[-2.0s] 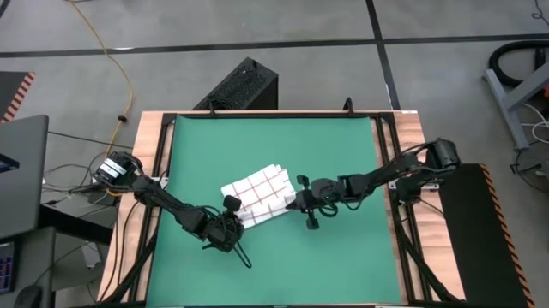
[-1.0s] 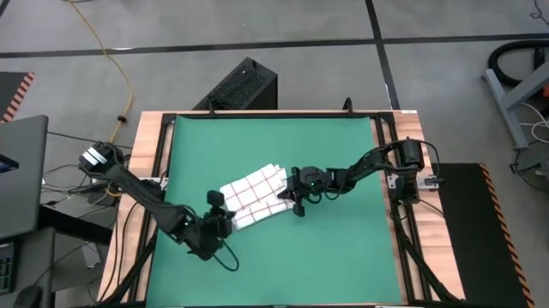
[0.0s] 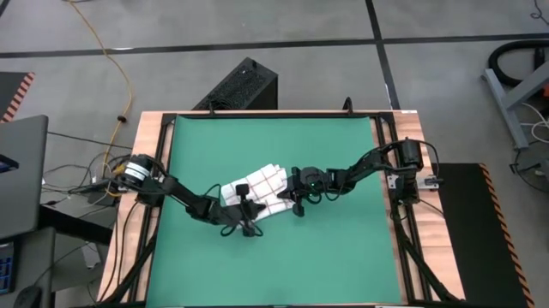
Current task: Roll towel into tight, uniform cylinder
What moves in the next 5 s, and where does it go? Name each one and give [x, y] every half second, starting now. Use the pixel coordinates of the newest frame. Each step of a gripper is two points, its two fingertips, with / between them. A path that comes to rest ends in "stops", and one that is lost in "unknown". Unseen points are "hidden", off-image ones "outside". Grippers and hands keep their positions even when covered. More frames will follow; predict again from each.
white checkered towel: [259, 196] [262, 199] [266, 202] [268, 204] stops
robot's left gripper: [267, 206]/[267, 206] [262, 212]/[262, 212] [261, 219]/[261, 219] [263, 222]/[263, 222] stops
robot's right gripper: [281, 200]/[281, 199] [273, 185]/[273, 185] [276, 185]/[276, 185] [286, 191]/[286, 191] [291, 212]/[291, 209] [284, 238]/[282, 224] [293, 234]/[290, 220] [292, 235]/[290, 221] [294, 232]/[291, 219] [295, 232]/[292, 218] [301, 233]/[296, 221]

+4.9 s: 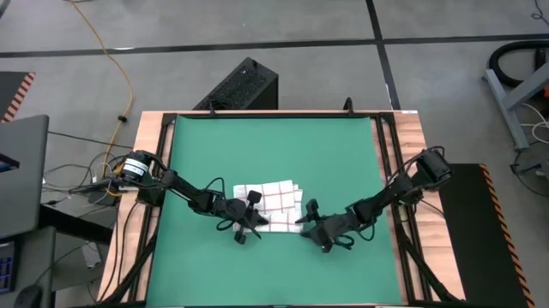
robot's left gripper: [262, 224]/[262, 224] [262, 224]/[262, 224] [262, 225]/[262, 225] [264, 223]/[264, 223] [259, 215]/[259, 215] [252, 211]/[252, 211] [251, 218]/[251, 218] [249, 226]/[249, 226] [247, 234]/[247, 234] [244, 232]/[244, 232] [246, 245]/[246, 245]
robot's right gripper: [299, 234]/[295, 222] [301, 224]/[297, 213] [300, 219]/[298, 211] [297, 220]/[296, 217] [299, 226]/[299, 223] [300, 228]/[299, 225] [299, 229]/[299, 226] [299, 221]/[300, 220] [298, 217]/[299, 216] stops

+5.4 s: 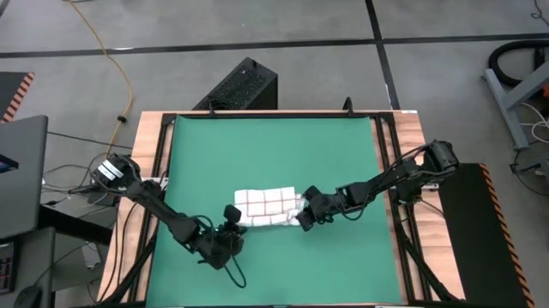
robot's left gripper: [249, 230]/[249, 230] [248, 221]/[248, 221] [249, 211]/[249, 211] [243, 204]/[243, 204] [242, 205]/[242, 205] [241, 205]/[241, 205] [241, 205]/[241, 205] [240, 206]/[240, 206] [246, 210]/[246, 210] [272, 204]/[272, 204] [273, 204]/[273, 204]
robot's right gripper: [299, 216]/[300, 215] [299, 217]/[300, 215] [299, 217]/[300, 215] [299, 217]/[300, 215] [298, 214]/[302, 210] [309, 202]/[313, 198] [291, 206]/[292, 206] [288, 207]/[289, 206] [292, 209]/[293, 208] stops

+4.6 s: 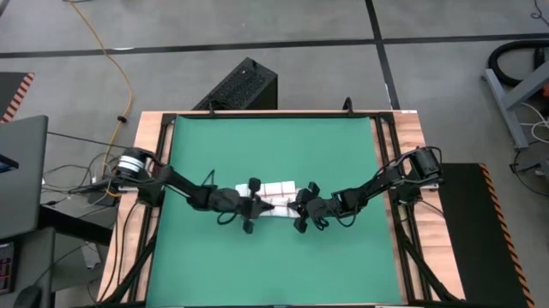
white checkered towel: [269, 199] [269, 199] [269, 198] [269, 198] [269, 198] [267, 204] [265, 210] [264, 212] stops
robot's left gripper: [275, 206]/[275, 206] [273, 204]/[273, 204] [270, 207]/[270, 207] [269, 208]/[269, 208] [269, 211]/[269, 211] [268, 217]/[268, 217] [267, 224]/[267, 224] [264, 211]/[264, 211] [264, 211]/[264, 211] [260, 217]/[260, 217] [259, 220]/[259, 220]
robot's right gripper: [292, 210]/[292, 209] [291, 210]/[291, 209] [296, 228]/[294, 216] [294, 216]/[292, 202] [294, 205]/[293, 199] [295, 214]/[295, 210] [290, 204]/[291, 201] [290, 206]/[291, 204] [290, 208]/[291, 206] [288, 194]/[289, 192] [282, 191]/[283, 189]

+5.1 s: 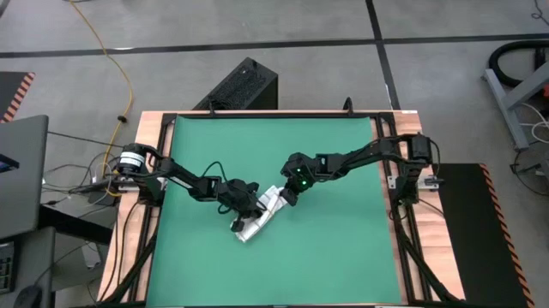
robot's left gripper: [259, 221]/[259, 221] [257, 218]/[257, 218] [247, 203]/[247, 203] [255, 217]/[255, 217] [247, 209]/[247, 209] [241, 212]/[241, 212] [240, 213]/[240, 213] [240, 212]/[240, 212] [240, 212]/[240, 212] [249, 206]/[249, 206] [248, 217]/[248, 217]
robot's right gripper: [280, 191]/[281, 189] [282, 190]/[283, 188] [282, 192]/[283, 190] [282, 192]/[284, 190] [283, 192]/[284, 190] [283, 189]/[284, 186] [279, 180]/[282, 172] [267, 190]/[267, 185] [273, 195]/[273, 190] [275, 203]/[275, 198] [275, 204]/[275, 200]

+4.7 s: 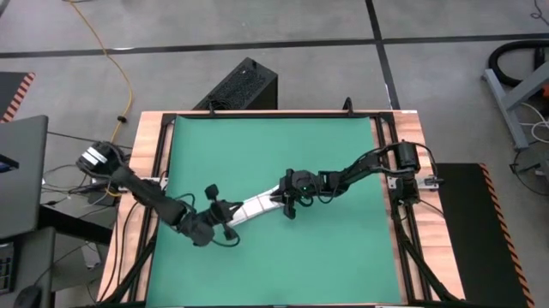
white checkered towel: [256, 205] [255, 204] [255, 203] [255, 201] [255, 200] [255, 200] [256, 199] [258, 197] [260, 195] stops
robot's left gripper: [245, 203]/[245, 203] [249, 220]/[249, 220] [243, 218]/[243, 218] [237, 208]/[237, 208] [237, 206]/[237, 206] [240, 200]/[240, 200] [241, 204]/[241, 204] [240, 203]/[240, 203] [247, 198]/[247, 198] [248, 198]/[248, 198] [253, 201]/[253, 201]
robot's right gripper: [275, 205]/[275, 200] [275, 204]/[275, 200] [275, 204]/[276, 199] [275, 200]/[276, 196] [275, 198]/[276, 193] [274, 198]/[276, 193] [274, 197]/[276, 193] [271, 184]/[272, 178] [268, 194]/[268, 188] [275, 199]/[276, 194] [277, 198]/[278, 193]

